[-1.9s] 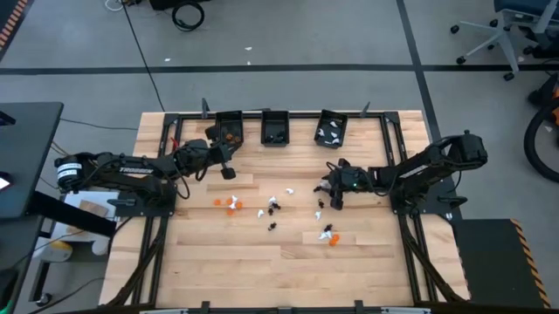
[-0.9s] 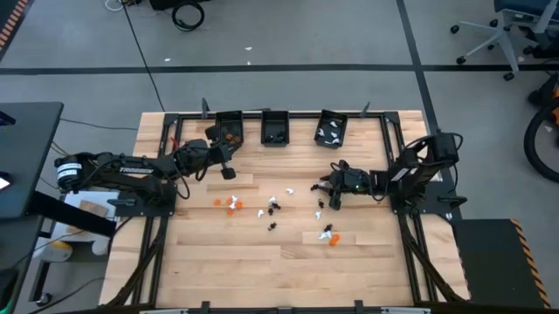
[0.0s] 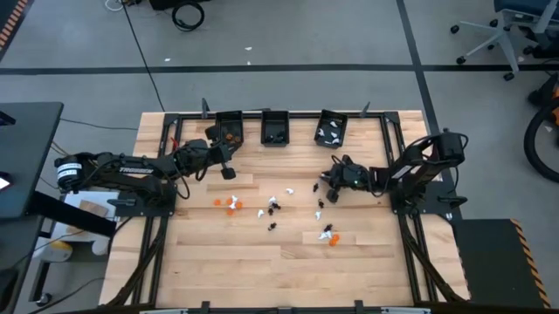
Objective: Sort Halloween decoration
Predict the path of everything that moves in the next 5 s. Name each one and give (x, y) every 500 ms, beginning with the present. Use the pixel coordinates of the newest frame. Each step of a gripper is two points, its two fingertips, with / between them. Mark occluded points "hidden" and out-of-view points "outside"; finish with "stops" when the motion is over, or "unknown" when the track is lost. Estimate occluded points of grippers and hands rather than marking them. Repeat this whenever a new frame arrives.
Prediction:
white ghost figurine: (326, 174) (319, 154) hidden hidden (329, 138) (329, 138) (329, 138) (329, 138) (329, 138) hidden hidden
white ghost figurine: (289, 191) (289, 191) (289, 191) (289, 191) (289, 191) (289, 191) (289, 191) (291, 186) (300, 164) (317, 133) hidden
robot's right gripper: (319, 176)/(321, 173) (316, 145)/(318, 142) (324, 132)/(329, 128) (307, 157)/(312, 149) (289, 185)/(292, 175) (281, 194)/(284, 182) (281, 191)/(283, 185) (284, 188)/(285, 186) (296, 163)/(297, 161) (320, 131)/(321, 130) (320, 129)/(324, 125)

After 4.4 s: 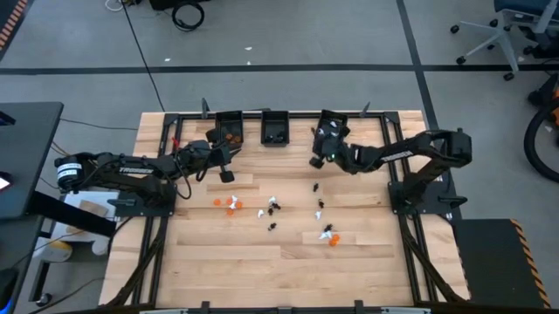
orange pumpkin figurine: (332, 242) (332, 242) (332, 242) (332, 242) (332, 242) hidden hidden hidden (357, 269) stops
robot's left gripper: (241, 149)/(241, 149) (241, 150)/(241, 150) (241, 150)/(241, 150) (245, 158)/(245, 158) (250, 160)/(250, 160) (250, 159)/(250, 159) (250, 158)/(250, 158) (250, 157)/(250, 157) (250, 157)/(250, 157) (250, 158)/(250, 158) (244, 166)/(244, 166)
robot's right gripper: (317, 136)/(318, 134) (321, 128)/(324, 125) (302, 149)/(306, 143) (298, 207)/(299, 195) (314, 218)/(319, 206) (325, 237)/(328, 224) (331, 248)/(334, 235) (334, 247)/(337, 235) (336, 244)/(337, 237) (334, 232)/(336, 227) (318, 203)/(319, 198)

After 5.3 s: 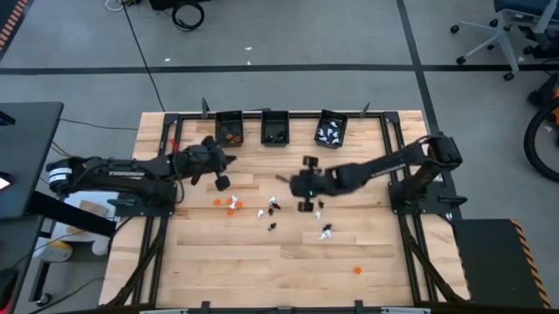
robot's left gripper: (236, 159)/(236, 159) (230, 151)/(230, 151) (219, 141)/(219, 141) (209, 140)/(209, 140) (209, 141)/(209, 141) stops
robot's right gripper: (292, 186)/(293, 180) (258, 158)/(259, 153) (229, 138)/(231, 133) (225, 133)/(228, 129) (224, 138)/(229, 130) (260, 186)/(261, 177) (271, 206)/(273, 197) (275, 210)/(276, 201) (274, 213)/(276, 206) (278, 207)/(278, 205) (273, 159)/(275, 156)

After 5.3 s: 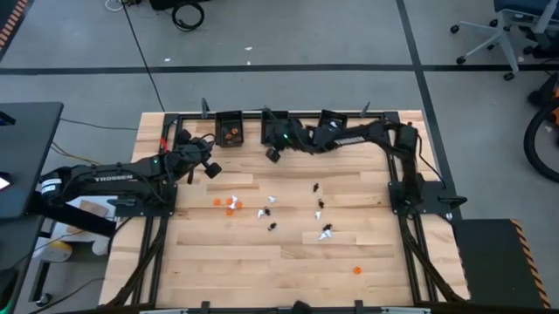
small black figurine: (273, 226) (273, 226) (273, 226) (273, 226) (273, 226) (273, 226) (272, 226) (271, 227) (281, 197) (281, 162) hidden
robot's right gripper: (269, 137)/(271, 135) (267, 132)/(270, 127) (258, 158)/(260, 152) (261, 201)/(262, 193) (272, 225)/(270, 218) (268, 235)/(266, 226) (268, 236)/(266, 227) (268, 230)/(268, 228) (279, 202)/(279, 199) (279, 164)/(280, 162) (272, 133)/(273, 131)

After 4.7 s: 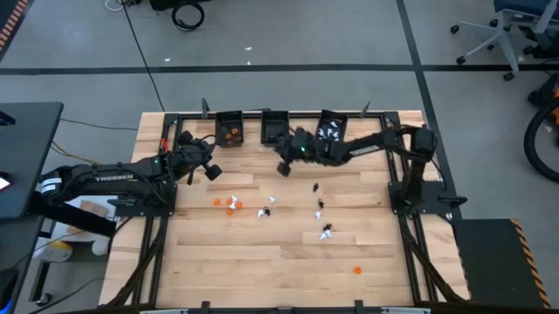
small black figurine: (277, 148) hidden hidden (279, 137) stops
white ghost figurine: (272, 199) (272, 199) (272, 199) (272, 199) (271, 197) (271, 195) (272, 193) (278, 186) hidden hidden hidden
robot's right gripper: (274, 149)/(275, 147) (269, 131)/(271, 129) (263, 150)/(266, 142) (265, 193)/(267, 184) (265, 201)/(268, 190) (267, 200)/(269, 194) (269, 195)/(269, 193) (275, 187)/(276, 184) (277, 176)/(278, 174) (279, 168)/(280, 167) (299, 141)/(301, 140)

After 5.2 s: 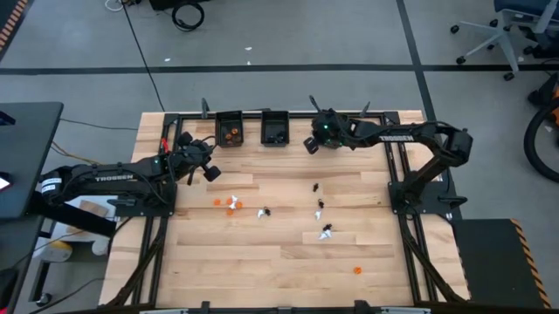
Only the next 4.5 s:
small black figurine: (315, 187) (315, 187) (315, 187) hidden (315, 187) (315, 187) (309, 186) (291, 181) hidden hidden
robot's right gripper: (312, 131)/(314, 129) (323, 130)/(326, 128) (316, 138)/(320, 133) (310, 179)/(314, 172) (313, 188)/(317, 177) (310, 190)/(312, 182) (308, 187)/(308, 185) (280, 176)/(281, 175) (266, 141)/(266, 141) (265, 121)/(266, 120)

